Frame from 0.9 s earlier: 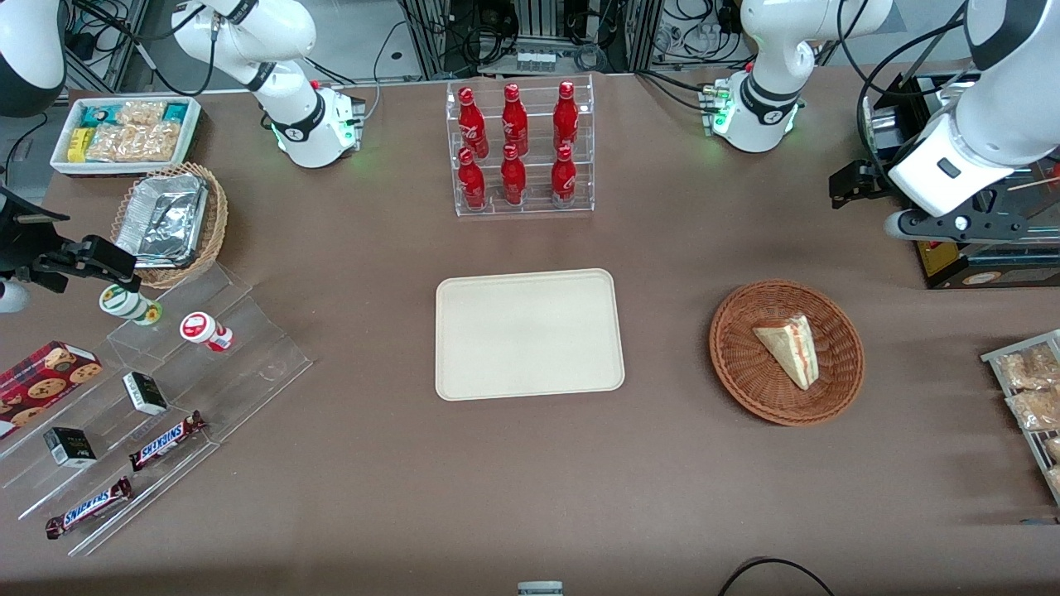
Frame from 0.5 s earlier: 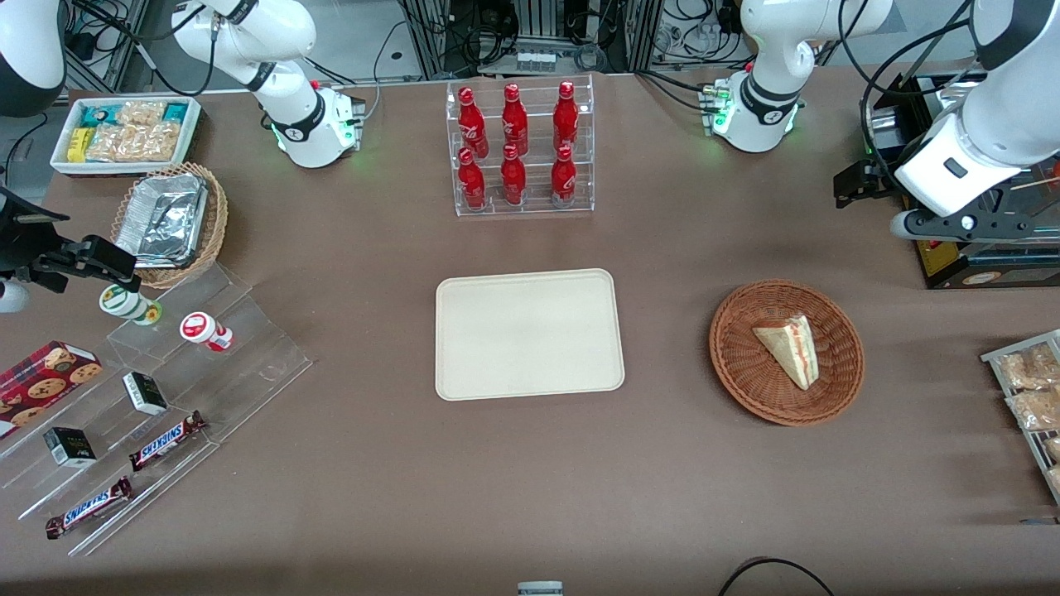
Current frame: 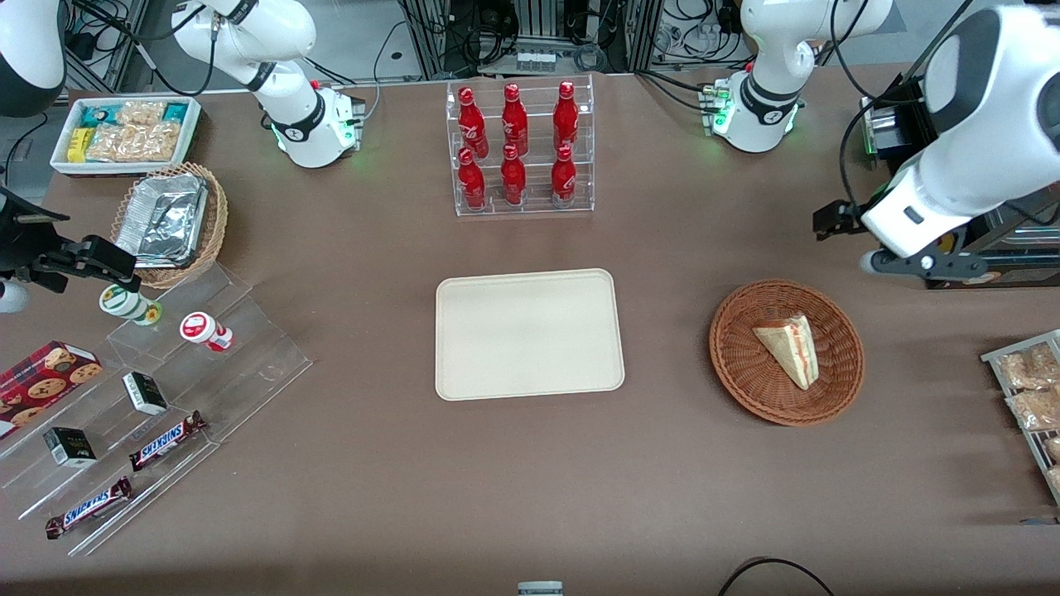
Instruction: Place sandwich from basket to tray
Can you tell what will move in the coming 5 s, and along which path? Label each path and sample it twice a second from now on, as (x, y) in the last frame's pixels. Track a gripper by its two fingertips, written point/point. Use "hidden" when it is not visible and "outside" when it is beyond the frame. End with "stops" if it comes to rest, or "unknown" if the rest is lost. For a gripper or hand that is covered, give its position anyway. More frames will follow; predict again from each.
triangular sandwich: (790, 349) (790, 349) (790, 349) (790, 349) (790, 349) (790, 349) (789, 349) (772, 336) (694, 324) (621, 326) (548, 329)
gripper: (821, 236)/(882, 239) (797, 270)/(851, 273) (799, 289)/(848, 282) (797, 316)/(833, 292) (785, 331)/(818, 305) (777, 343)/(808, 318) (782, 337)/(793, 328) (774, 314)/(782, 311) (695, 292)/(703, 291) (608, 292)/(615, 292) (544, 304)/(551, 303)

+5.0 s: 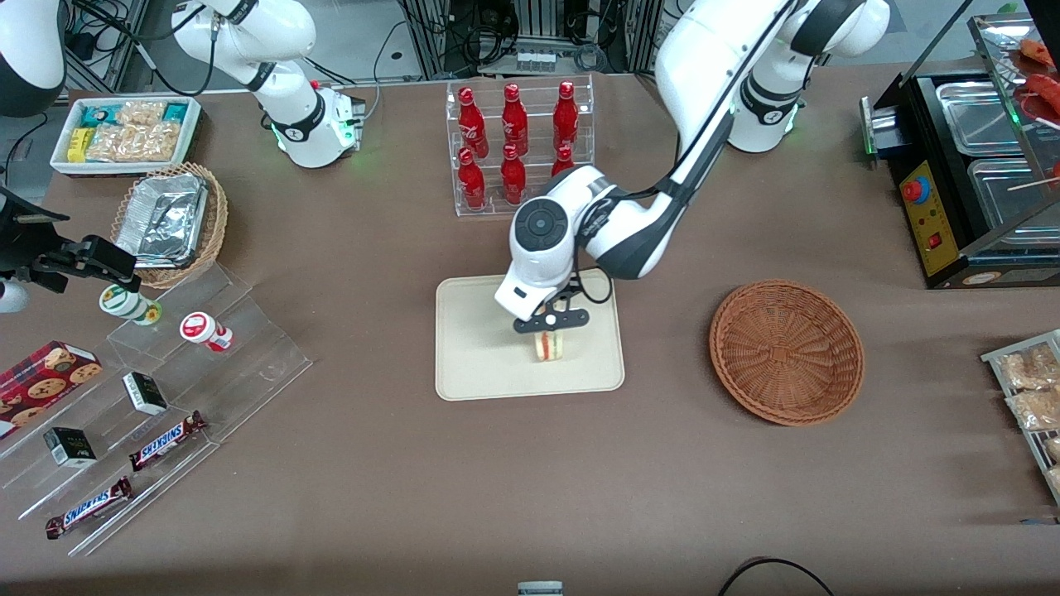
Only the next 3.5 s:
triangular sandwich: (548, 329) (528, 331) stops
gripper: (544, 304)/(551, 303) (517, 309)/(523, 308) (515, 310)/(522, 308) (502, 312)/(535, 305) (491, 304)/(537, 295) (522, 285)/(574, 273) (602, 308)/(658, 297) (701, 294)/(761, 291)

